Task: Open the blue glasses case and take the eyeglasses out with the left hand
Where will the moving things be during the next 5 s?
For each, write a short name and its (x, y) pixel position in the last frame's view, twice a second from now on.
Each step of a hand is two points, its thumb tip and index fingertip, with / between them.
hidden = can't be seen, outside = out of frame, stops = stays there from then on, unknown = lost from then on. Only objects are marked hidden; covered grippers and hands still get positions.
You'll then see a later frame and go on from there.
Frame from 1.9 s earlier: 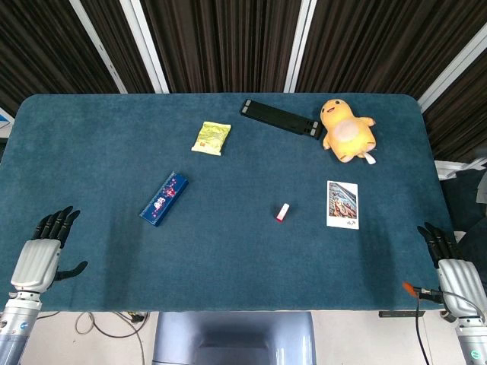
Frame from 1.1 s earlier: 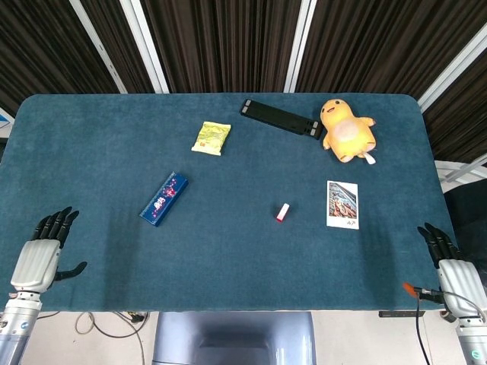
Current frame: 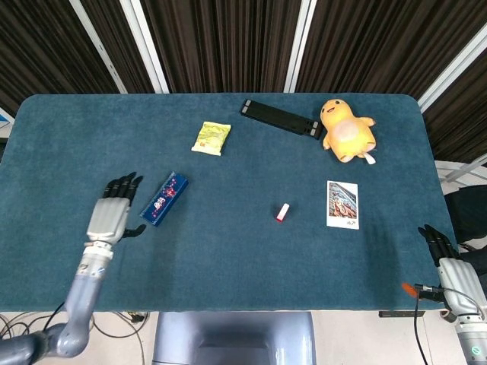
left robot hand: (145, 226)/(142, 176) (167, 222)/(169, 177) (150, 216)/(150, 171) (131, 208)/(129, 164) (127, 206)/(124, 163) (132, 208)/(129, 166) (140, 211)/(139, 171) (143, 211)/(143, 173) (142, 209)/(142, 175) (141, 206)/(143, 173) (137, 187)/(138, 159)

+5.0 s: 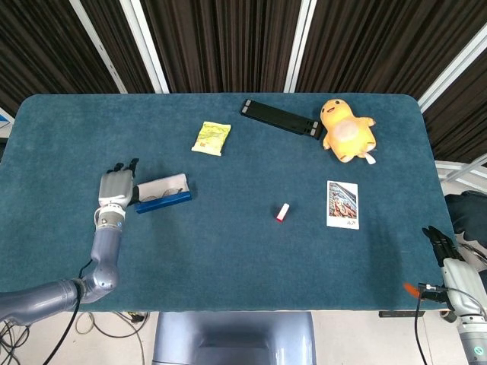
blue glasses case: (162, 193) (162, 186) (162, 186) (162, 186) (152, 192) (145, 212) (161, 232) (168, 232) stops
thin-framed eyeglasses: (161, 197) (161, 197) (161, 197) (161, 197) (156, 200) (155, 212) (166, 218) (173, 218) stops
left robot hand: (137, 187)/(138, 159) (140, 180)/(139, 151) (130, 212)/(136, 184) (129, 223)/(135, 198) (131, 231)/(137, 210) (149, 248)/(156, 227) (178, 247)/(187, 225) (181, 231)/(187, 214) (180, 224)/(188, 202) (170, 215)/(176, 196) (168, 214)/(173, 199)

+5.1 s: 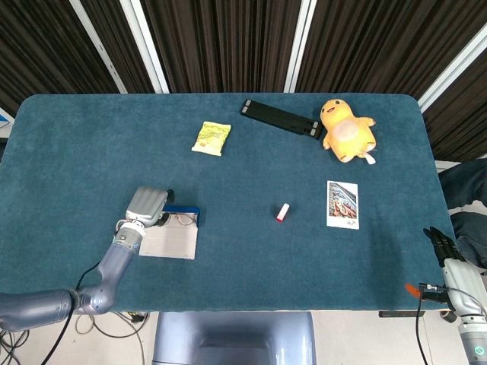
blue glasses case: (170, 232) (168, 231) (164, 228) (156, 212) (151, 212) (149, 212) (149, 211) (149, 212) (150, 210) stops
thin-framed eyeglasses: (174, 218) (174, 217) (170, 215) (161, 200) (156, 200) (154, 200) (153, 200) (152, 215) (150, 233) stops
left robot hand: (168, 214)/(173, 200) (168, 212)/(173, 202) (165, 209)/(171, 199) (154, 194)/(159, 185) (149, 195)/(153, 186) (147, 194)/(151, 185) (147, 194)/(151, 185) (147, 195)/(151, 186) (146, 195)/(149, 183) (146, 205)/(147, 190) (145, 230)/(146, 221)

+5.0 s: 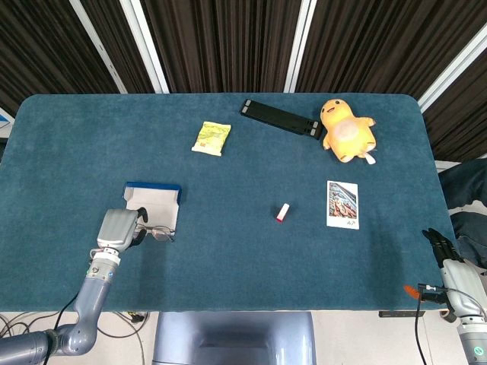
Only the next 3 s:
thin-framed eyeglasses: (150, 233) (150, 233) (151, 233) (152, 232) (172, 227) (208, 225) (211, 224)
left robot hand: (145, 230)/(146, 221) (145, 230)/(147, 223) (149, 232)/(151, 226) (152, 230)/(154, 225) (172, 224)/(174, 218) (207, 223)/(209, 217) (204, 229)/(208, 205)

